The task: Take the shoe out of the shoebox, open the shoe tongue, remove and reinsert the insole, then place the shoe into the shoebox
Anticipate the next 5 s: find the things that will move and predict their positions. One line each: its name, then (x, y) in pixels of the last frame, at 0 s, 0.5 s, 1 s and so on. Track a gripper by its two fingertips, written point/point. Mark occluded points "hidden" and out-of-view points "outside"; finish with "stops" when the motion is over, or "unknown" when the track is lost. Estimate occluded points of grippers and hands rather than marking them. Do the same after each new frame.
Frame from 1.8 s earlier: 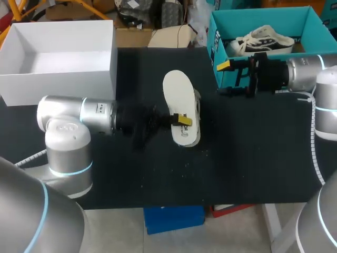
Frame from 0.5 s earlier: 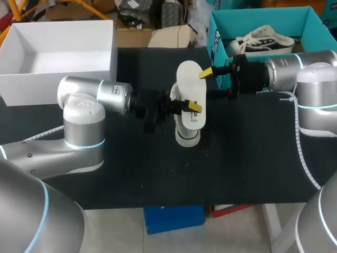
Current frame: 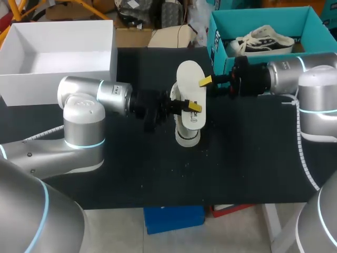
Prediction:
robot's left gripper: (201, 110)/(200, 112) (201, 110)/(200, 112) (200, 106)/(199, 110) (189, 97)/(174, 111) (194, 93)/(170, 106) (204, 92)/(173, 98) (211, 96)/(178, 97) (211, 97)/(179, 98) (215, 97)/(184, 98) (208, 77)/(179, 77) (205, 64)/(177, 63)

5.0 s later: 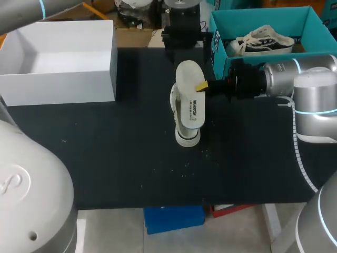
robot's left gripper: (205, 64)/(177, 63) (211, 66)/(183, 66) (211, 84)/(181, 85) (205, 97)/(175, 104) (193, 97)/(168, 110) (185, 95)/(168, 115) (174, 89)/(163, 110) (171, 89)/(167, 112) (180, 91)/(180, 110) (188, 91)/(187, 99) (193, 91)/(192, 95)

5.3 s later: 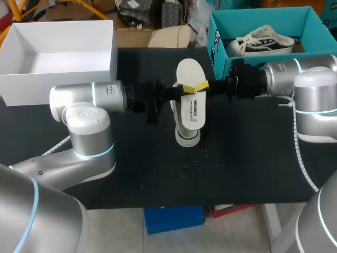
white insole: (192, 93) (189, 98) (180, 111) (171, 124) (168, 136) (171, 141) (178, 138) (183, 129) (186, 123) stops
robot's left gripper: (194, 92)/(194, 93) (192, 97)/(192, 98) (175, 123)/(174, 124) (167, 124)/(166, 125) (168, 136)/(167, 137) (173, 143)/(172, 144) (185, 135)/(184, 136) (189, 127)/(188, 128) (188, 121)/(187, 122) (191, 115)/(184, 123) (187, 125)/(179, 132)
robot's right gripper: (195, 90)/(195, 91) (200, 88)/(201, 95) (215, 92)/(223, 102) (217, 94)/(230, 102) (217, 105)/(232, 102) (222, 111)/(238, 104) stops

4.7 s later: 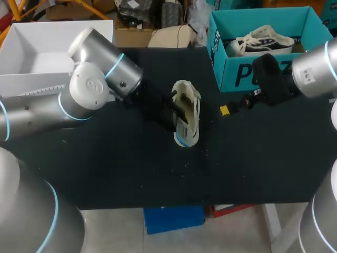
white insole: (185, 124) (185, 124) (185, 120) (185, 117) stops
robot's left gripper: (189, 123)/(181, 130) (186, 129)/(180, 134) (184, 126)/(183, 128) (179, 120)/(178, 121) (183, 117)/(181, 118) (183, 120)/(182, 121) (187, 125)/(184, 127) (183, 117)/(175, 121) (182, 127)/(182, 127) (189, 129)/(189, 129) (186, 100)/(186, 100)

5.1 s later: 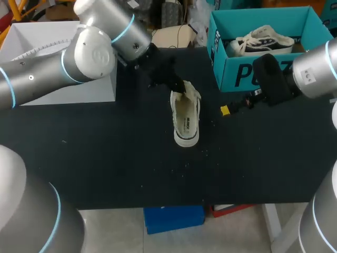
white insole: (185, 114) (185, 114) (185, 114) (185, 114) (185, 114) (185, 114) (185, 114) (185, 114) (185, 114) (188, 100) (191, 86)
black and white canvas shoe: (186, 113) (186, 113) (186, 113) (186, 113) (186, 113) (186, 113) (186, 113) (186, 113) (186, 113) (188, 99) (189, 84)
robot's left gripper: (186, 91)/(186, 91) (181, 77)/(181, 77) (188, 83)/(188, 83) (186, 97)/(186, 97) (192, 102)/(192, 102) (184, 94)/(173, 101) (185, 95)/(160, 103) (174, 106)/(161, 109) (179, 111)/(169, 112) (175, 115)/(174, 115) (182, 93)/(181, 93)

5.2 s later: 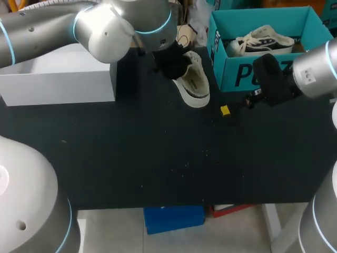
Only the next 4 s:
black and white canvas shoe: (190, 79) (143, 61) (98, 46) (67, 47) (54, 48) (54, 56) (56, 64) (56, 71) (56, 72)
robot's left gripper: (179, 78)/(178, 79) (136, 53)/(136, 53) (90, 53)/(90, 54) (61, 55)/(60, 55) (51, 54)/(51, 55) (55, 62)/(55, 62) (54, 69)/(54, 70) (57, 66)/(55, 72) (65, 48)/(61, 59)

